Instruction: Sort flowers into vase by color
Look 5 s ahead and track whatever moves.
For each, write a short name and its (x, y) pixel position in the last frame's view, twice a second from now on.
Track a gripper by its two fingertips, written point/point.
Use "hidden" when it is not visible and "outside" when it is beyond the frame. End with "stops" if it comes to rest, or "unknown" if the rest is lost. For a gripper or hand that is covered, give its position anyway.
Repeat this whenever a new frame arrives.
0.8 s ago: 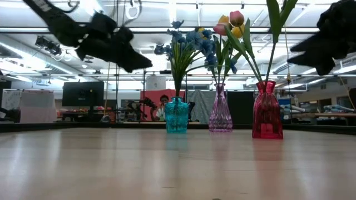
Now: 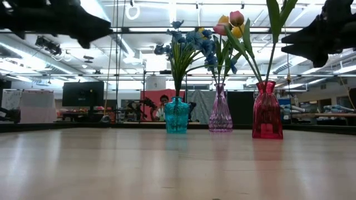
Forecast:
robot's left gripper: (114, 32)/(112, 25) (97, 33)/(93, 25) (96, 41)/(92, 32) stops

